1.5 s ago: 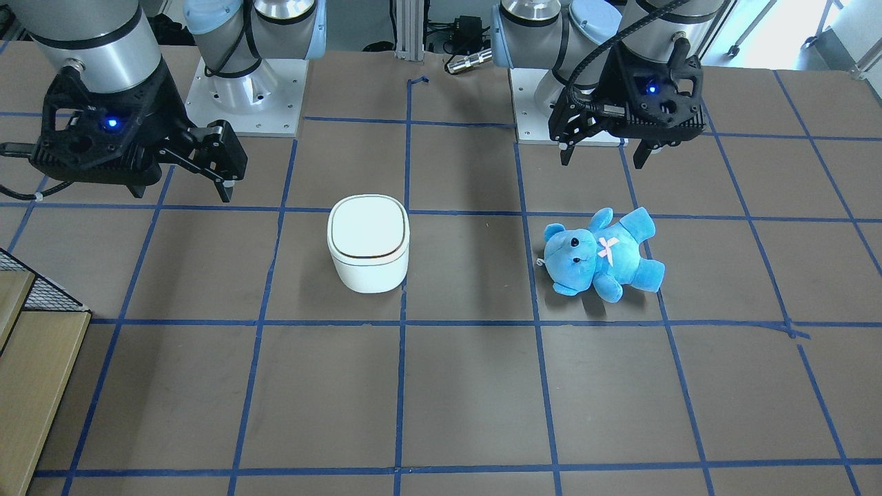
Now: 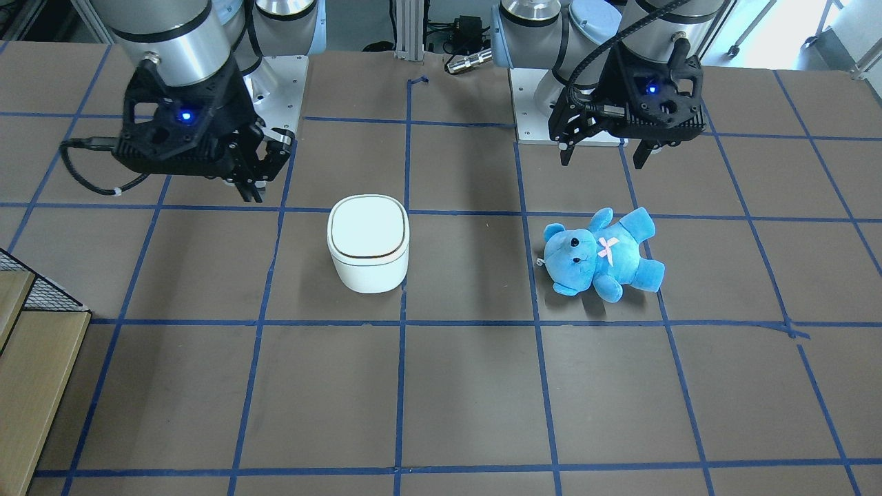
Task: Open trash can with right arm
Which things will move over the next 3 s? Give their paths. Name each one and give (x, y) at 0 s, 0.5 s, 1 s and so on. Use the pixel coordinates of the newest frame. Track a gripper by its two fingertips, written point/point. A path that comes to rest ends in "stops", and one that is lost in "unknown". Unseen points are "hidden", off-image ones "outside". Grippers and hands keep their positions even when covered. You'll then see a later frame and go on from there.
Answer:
white trash can lid: (368, 225) (368, 225) (368, 225) (371, 221) (377, 215) (383, 209) (384, 208)
robot's right gripper: (265, 195)/(250, 195) (337, 203)/(337, 203) (352, 224)/(352, 224) (352, 229)/(352, 229) (349, 226)/(348, 226) (330, 198)/(277, 192) (251, 188)/(175, 181)

